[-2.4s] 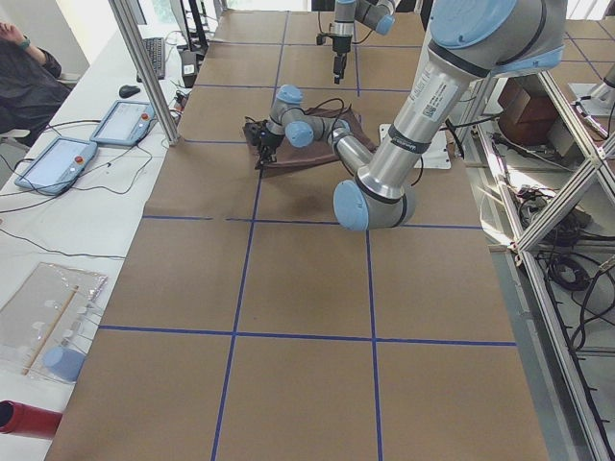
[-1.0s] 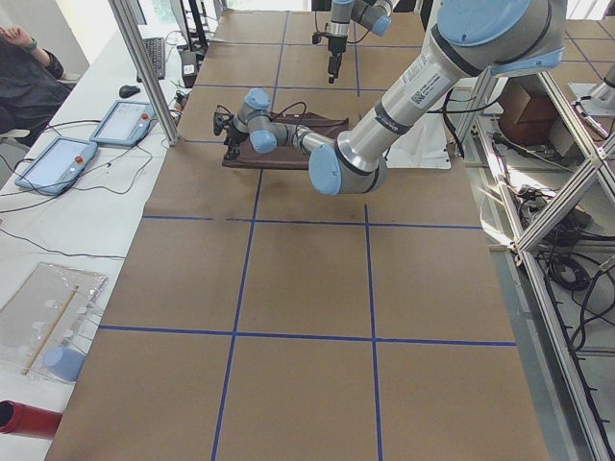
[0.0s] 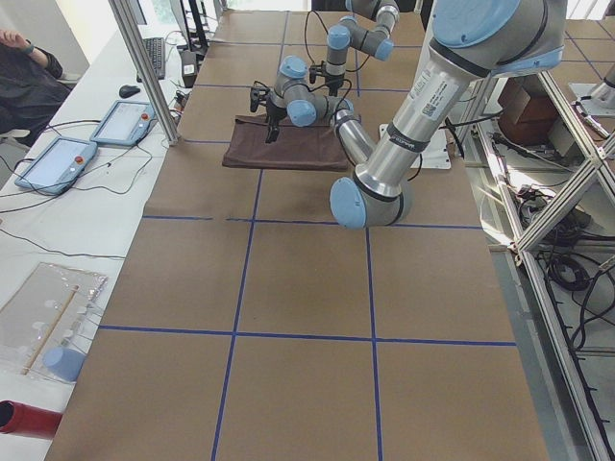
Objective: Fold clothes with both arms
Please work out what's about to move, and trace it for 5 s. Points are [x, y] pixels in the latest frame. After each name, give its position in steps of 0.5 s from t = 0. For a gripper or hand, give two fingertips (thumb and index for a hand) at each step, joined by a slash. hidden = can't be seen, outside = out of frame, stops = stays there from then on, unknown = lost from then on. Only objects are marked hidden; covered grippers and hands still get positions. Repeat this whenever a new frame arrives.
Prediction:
robot's left gripper: [267, 143]/[266, 124] [274, 146]/[274, 127] [277, 148]/[276, 130] [278, 149]/[277, 130] [278, 148]/[277, 129] [279, 147]/[278, 128] [280, 146]/[279, 127] [292, 150]/[290, 131] [334, 169]/[325, 152] [353, 173]/[343, 159] [352, 173]/[343, 160]
robot's right gripper: [331, 114]/[332, 101] [338, 124]/[337, 109] [339, 126]/[338, 112] [339, 126]/[338, 111] [337, 122]/[336, 107] [336, 115]/[335, 99] [331, 107]/[329, 91] [321, 104]/[319, 90] [325, 101]/[324, 88] stops

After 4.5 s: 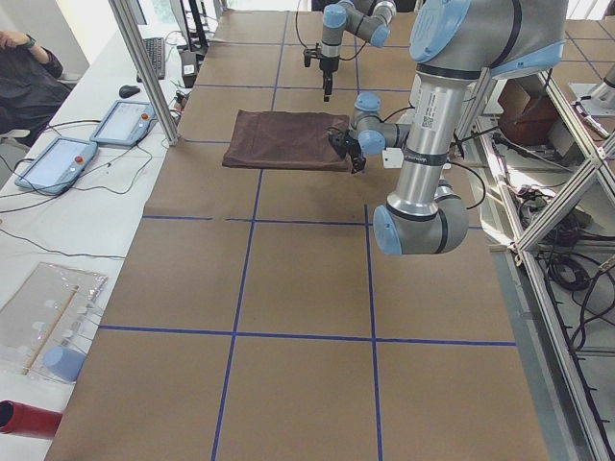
human hand with wristwatch: [7, 34]/[1, 37] [7, 34]/[1, 37] [8, 33]/[2, 36] [10, 32]/[3, 35] [11, 31]/[4, 34] [8, 31]/[1, 33] [6, 30]/[0, 30] [7, 24]/[1, 23] stops
robot's left gripper: [353, 173]/[343, 159] [352, 173]/[343, 160] [351, 172]/[343, 160] [348, 169]/[343, 162] [345, 164]/[345, 163] stops
robot's right gripper: [326, 102]/[325, 90] [326, 101]/[325, 90] [326, 100]/[325, 89] [327, 99]/[325, 87] [327, 98]/[326, 87] [328, 103]/[332, 93] [330, 114]/[340, 105] [333, 121]/[343, 111] [334, 123]/[344, 113] stops

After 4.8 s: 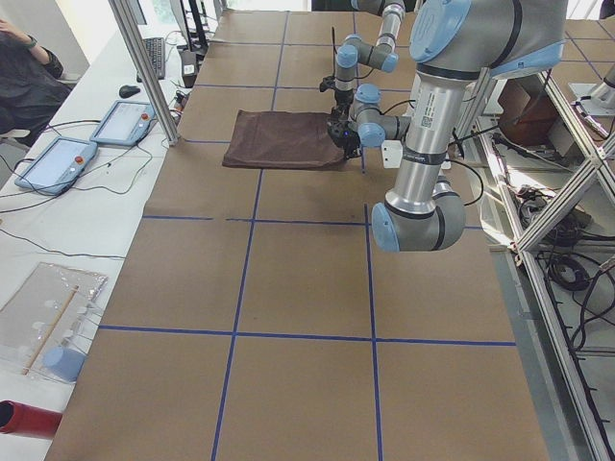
dark brown cloth: [287, 140] [287, 140] [287, 140] [287, 140] [287, 140] [288, 140] [290, 140] [303, 142] [313, 144] [302, 146] [297, 147]
robot's left gripper: [345, 160]/[345, 159] [345, 160]/[345, 159] [345, 160]/[345, 159] [345, 160]/[344, 159] [345, 160]/[344, 159] [345, 160]/[344, 159] [350, 155]/[349, 154] [373, 146]/[373, 145] [375, 141]/[375, 140] [341, 137]/[340, 136] [314, 139]/[314, 139]
robot's right gripper: [337, 126]/[346, 115] [336, 126]/[346, 115] [335, 126]/[344, 116] [335, 125]/[341, 118] [337, 123]/[337, 122] [336, 123]/[336, 122] [339, 118]/[339, 117] [349, 111]/[350, 110] [350, 110]/[351, 109] [325, 106]/[325, 105] [298, 105]/[298, 104]

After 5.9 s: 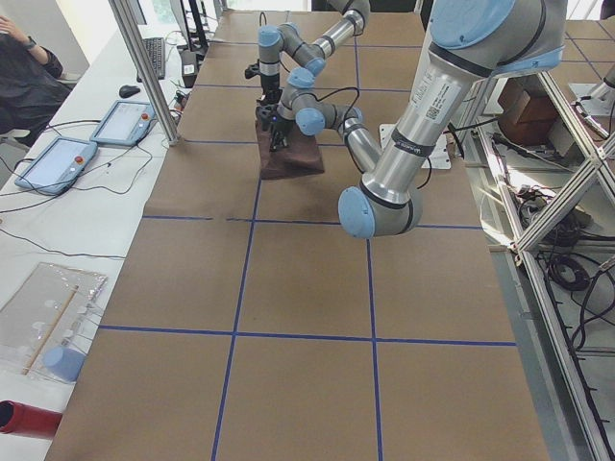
robot's left gripper: [264, 154]/[263, 153] [231, 175]/[228, 158] [227, 182]/[229, 162] [202, 233]/[218, 212] [214, 298]/[237, 274] [232, 326]/[253, 299] [252, 334]/[268, 304] [262, 329]/[277, 297] [260, 328]/[274, 296] stops
robot's right gripper: [265, 117]/[268, 115] [240, 103]/[250, 94] [238, 71]/[247, 62] [255, 31]/[257, 22] [285, 8]/[284, 1] [294, 6]/outside [298, 5]/outside [299, 1]/outside [306, 2]/outside stops

